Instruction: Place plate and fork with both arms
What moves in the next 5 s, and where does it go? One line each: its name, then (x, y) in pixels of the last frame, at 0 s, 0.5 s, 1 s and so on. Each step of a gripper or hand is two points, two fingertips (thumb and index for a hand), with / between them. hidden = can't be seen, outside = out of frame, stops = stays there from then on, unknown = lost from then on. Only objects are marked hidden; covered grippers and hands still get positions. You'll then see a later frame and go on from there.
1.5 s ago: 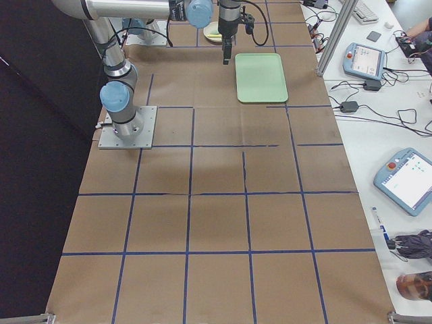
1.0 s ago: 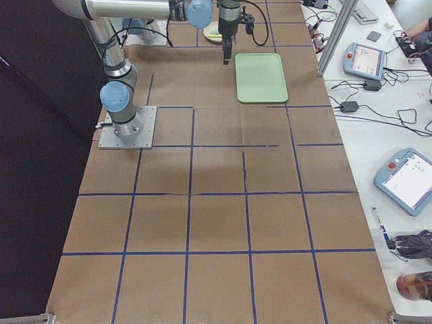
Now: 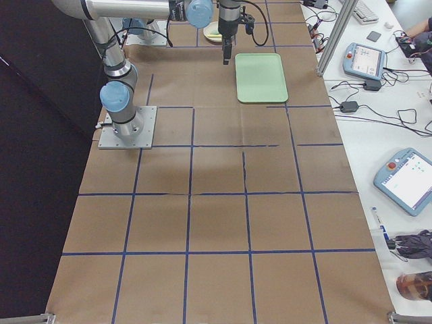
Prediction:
cream round plate: (220, 32) (220, 32) (220, 32) (220, 32) (220, 32) (220, 32) (220, 32) (220, 32) (221, 33) (225, 36) (233, 41)
yellow fork: (220, 36) (220, 36) (220, 36) (220, 36) (220, 36) (220, 36) (220, 36) (220, 36) (221, 37) (225, 41) (233, 46)
pale green spoon: (222, 31) (222, 31) (222, 31) (222, 31) (222, 31) (222, 31) (222, 31) (222, 31) (223, 32) (227, 35) (235, 41)
robot's left gripper: outside/(219, 8) outside/(219, 8) (220, 0)/(219, 9) (218, 5)/(217, 13) (218, 10)/(217, 16) (219, 17)/(218, 22) (219, 20)/(218, 24) (218, 24)/(218, 25) (218, 25)/(218, 25) (222, 24)/(222, 24) (229, 32)/(229, 32)

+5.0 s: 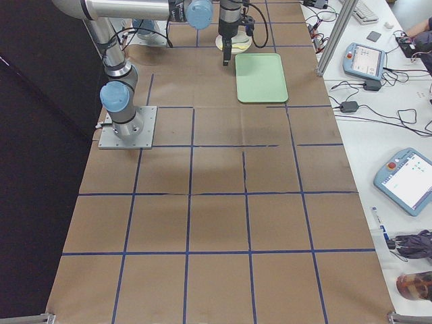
cream round plate: (234, 42) (246, 56) (257, 68) (259, 70) stops
yellow fork: (234, 47) (246, 61) (257, 74) (258, 75) stops
pale green spoon: (236, 41) (248, 55) (259, 68) (261, 69) stops
small dark flat device: (374, 36) (374, 36) (374, 36) (374, 36) (374, 36) (374, 36) (374, 36) (374, 36) (374, 36) (379, 30) (391, 19)
human hand: (402, 38)/(399, 38) (402, 38)/(399, 38) (402, 38)/(399, 38) (402, 38)/(399, 38) (402, 38)/(399, 38) (402, 38)/(399, 38) (402, 38)/(399, 38) (404, 37)/(400, 37) (388, 36)/(379, 32) (384, 29)/(375, 25) (392, 20)/(389, 15)
robot's left gripper: (230, 33)/(230, 33) (247, 49)/(247, 49) (255, 58)/(255, 59) (258, 60)/(258, 60) (257, 58)/(257, 59) (243, 34)/(244, 39) (221, 2)/(221, 9) outside outside outside/(212, 3) outside/(212, 4)
robot's right gripper: (225, 52)/(225, 65) (225, 52)/(225, 65) (225, 52)/(225, 65) (225, 52)/(225, 65) (225, 52)/(225, 65) (226, 52)/(226, 65) (229, 50)/(229, 63) (236, 50)/(237, 63) (246, 47)/(248, 59) (255, 54)/(255, 64) (257, 66)/(258, 72)

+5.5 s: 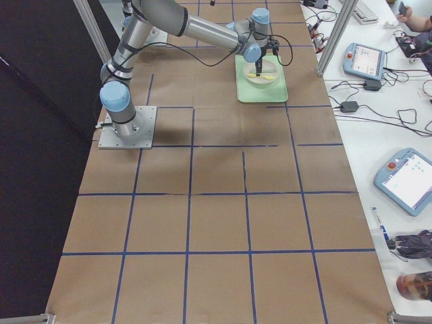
yellow fork: (261, 76) (261, 76) (261, 76) (261, 76) (263, 73) (265, 73) (265, 77) (264, 85) (263, 95) stops
small dark flat device: (402, 9) (404, 9) (405, 8) (406, 7) (405, 7) (403, 7) (399, 9) (391, 9) (378, 7) stops
human hand: (402, 16)/(406, 7) (403, 16)/(405, 8) (403, 16)/(405, 8) (403, 15)/(405, 9) (403, 15)/(405, 8) (402, 14)/(403, 8) (400, 13)/(400, 6) (393, 10)/(392, 4) (382, 5)/(379, 1) (387, 4)/(384, 2) outside
robot's right gripper: (258, 69)/(258, 76) (258, 71)/(258, 78) (258, 73)/(258, 80) (257, 74)/(257, 80) (257, 75)/(257, 78) (260, 69)/(260, 71) (259, 69)/(259, 72) (260, 86)/(260, 89) (258, 93)/(259, 95) (260, 86)/(261, 96) (255, 73)/(257, 85)

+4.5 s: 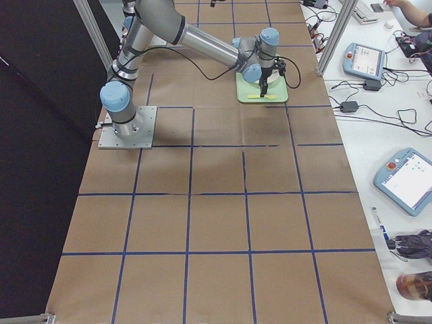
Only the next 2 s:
human hand: (387, 4)/(384, 2) outside outside outside (394, 13)/(389, 7)
robot's right gripper: (260, 86)/(261, 96) (255, 73)/(257, 85) (236, 58)/(238, 71) (225, 49)/(227, 62) (223, 51)/(224, 65)

